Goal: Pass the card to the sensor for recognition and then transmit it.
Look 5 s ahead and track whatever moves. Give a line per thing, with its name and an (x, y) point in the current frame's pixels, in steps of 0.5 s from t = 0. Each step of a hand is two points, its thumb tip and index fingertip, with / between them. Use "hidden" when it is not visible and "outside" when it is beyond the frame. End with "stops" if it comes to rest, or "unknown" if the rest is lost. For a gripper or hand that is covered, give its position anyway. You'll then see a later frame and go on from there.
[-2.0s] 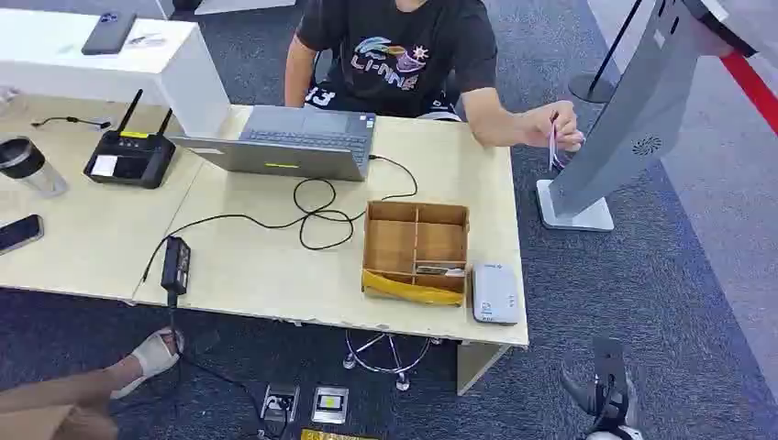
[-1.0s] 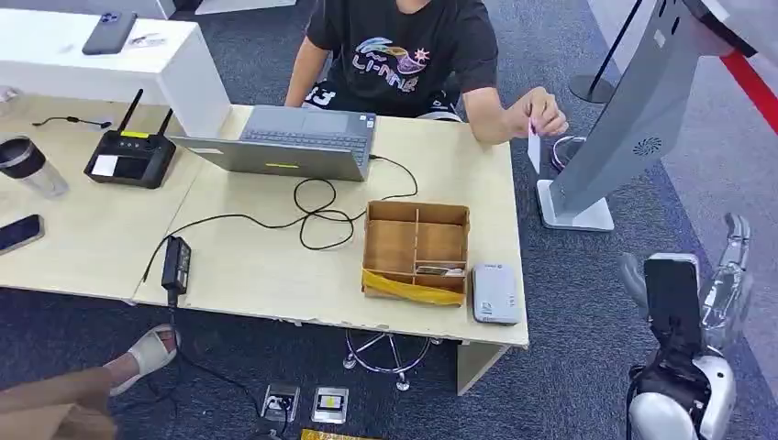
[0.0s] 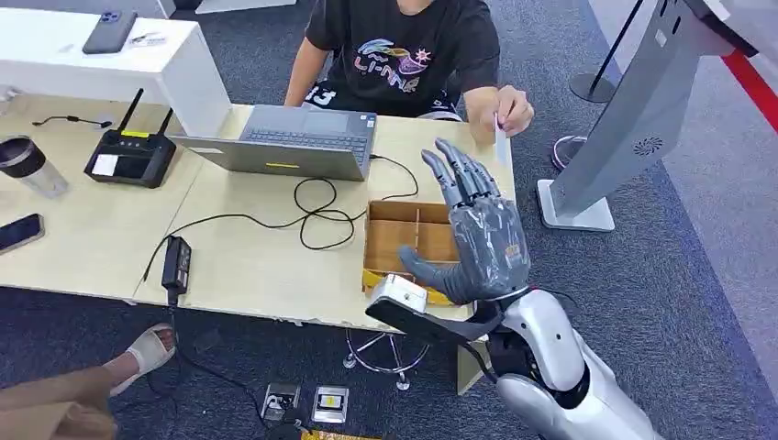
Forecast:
white card: (501, 139) (462, 153) (424, 167) (385, 181) (384, 196) (384, 195) (385, 192) (389, 193) (441, 200) (474, 225) (489, 235)
right robot hand: (404, 252)/(424, 152) (394, 238)/(418, 143) (384, 225)/(411, 134) (374, 212)/(405, 125) (372, 209)/(394, 139) (380, 201)/(388, 167) (387, 198)/(384, 183) (394, 198)/(390, 184) (446, 205)/(440, 192) (478, 230)/(473, 217) (492, 241)/(487, 227)
human hand: (492, 125)/(502, 120) (456, 137)/(460, 135) (420, 149)/(417, 149) (384, 160)/(374, 164) (378, 181)/(368, 186) (379, 185)/(367, 191) (412, 168)/(409, 175) (447, 180)/(453, 186) (443, 179)/(450, 186) (444, 184)/(453, 189) (442, 185)/(449, 190)

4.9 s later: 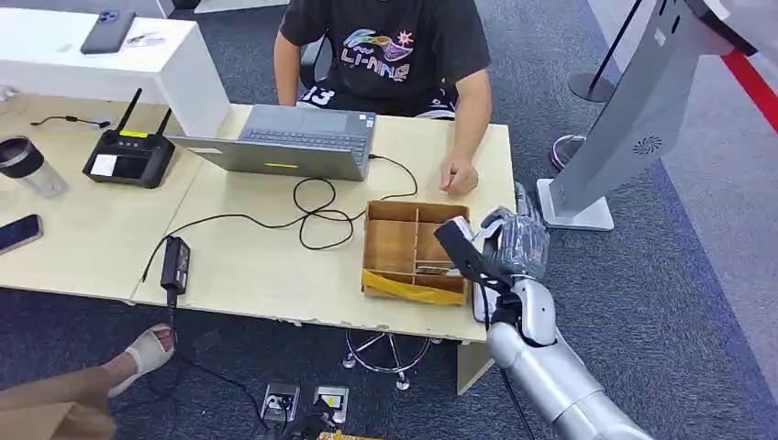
white card: (486, 232) (500, 248) (501, 264) (490, 275) (488, 275) (486, 268) (481, 247) (465, 173) (378, 115) (379, 129) hidden
right robot hand: (490, 238)/(484, 224) (503, 254)/(497, 240) (505, 270)/(499, 256) (496, 281)/(490, 268) (494, 282)/(488, 269) (487, 274)/(482, 261) (481, 254)/(474, 240) (470, 181)/(462, 165) (384, 122)/(372, 103) (382, 136)/(376, 114) (381, 146)/(390, 81)
left robot hand: outside outside (291, 411)/(300, 362) (289, 413)/(298, 363) (282, 416)/(291, 368) (272, 418)/(278, 369) (265, 418)/(269, 369) (273, 413)/(278, 365) (295, 401)/(295, 354) (305, 397)/(300, 355) (309, 394)/(305, 352)
human hand: (442, 185)/(450, 190) (441, 186)/(448, 191) (439, 187)/(446, 192) (438, 187)/(445, 192) (438, 187)/(445, 192) (438, 187)/(446, 192) (436, 177)/(443, 185) (419, 126)/(428, 147) (402, 97)/(402, 115) (367, 117)/(368, 143) (423, 117)/(425, 134)

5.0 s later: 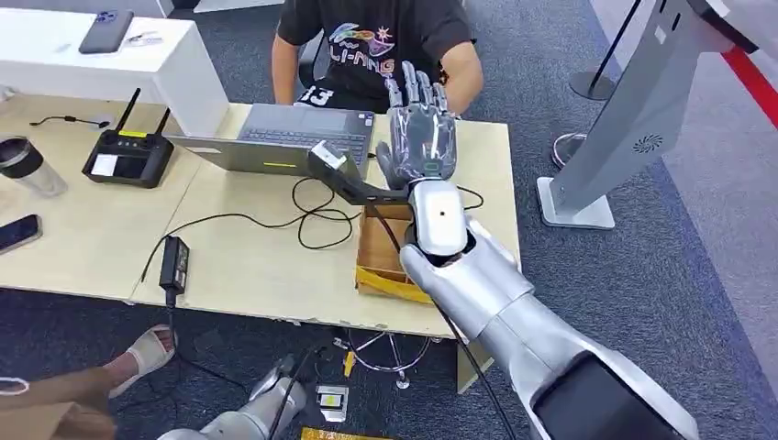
right robot hand: (381, 146)/(390, 81) (427, 176)/(460, 105) (473, 205)/(529, 129) (539, 252)/(622, 194) (509, 278)/(580, 216) (465, 286)/(511, 220) (420, 295)/(441, 224) (376, 303)/(372, 228) (386, 287)/(387, 215) (394, 277)/(398, 205) (405, 274)/(414, 205)
left robot hand: (309, 394)/(305, 352) (302, 396)/(301, 353) (295, 397)/(298, 354) (292, 410)/(289, 357) (288, 405)/(297, 349) (292, 401)/(296, 350) (295, 397)/(295, 351) (299, 393)/(294, 352) (298, 394)/(295, 353) (296, 394)/(291, 352) (294, 399)/(288, 353)
human hand: (423, 117)/(425, 134) (445, 145)/(454, 158) (467, 174)/(483, 182) (463, 177)/(474, 185) stops

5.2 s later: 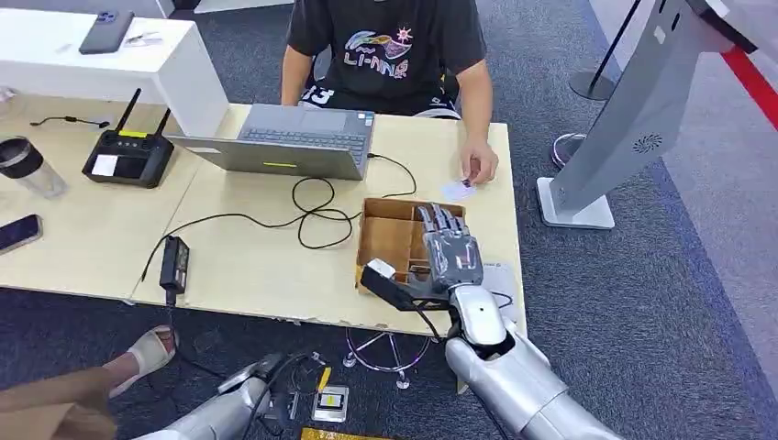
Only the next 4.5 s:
tan key card: (432, 263) (432, 263) (432, 261) (432, 259) (430, 242) (427, 216) (417, 183) (385, 139) (367, 140) hidden
right robot hand: (410, 276)/(422, 208) (417, 261)/(427, 212) (423, 263)/(428, 232) (428, 264)/(429, 245) (427, 248)/(427, 235) (423, 222)/(423, 210) (413, 190)/(413, 178) (385, 146)/(384, 131) (370, 149)/(363, 122) (370, 148)/(365, 106)
left robot hand: (293, 402)/(287, 355) (291, 406)/(282, 354) (290, 409)/(282, 354) (288, 410)/(281, 354) (285, 410)/(278, 355) (283, 410)/(276, 358) (286, 405)/(279, 357) (312, 387)/(305, 348) (330, 386)/(324, 350) (338, 395)/(333, 354)
human hand: (466, 177)/(474, 184) (464, 177)/(473, 184) (464, 177)/(473, 184) (464, 177)/(473, 184) (462, 169)/(473, 177) (459, 155)/(472, 166) (443, 133)/(457, 140) (388, 97)/(392, 83) (383, 117)/(383, 132) (417, 137)/(425, 150)

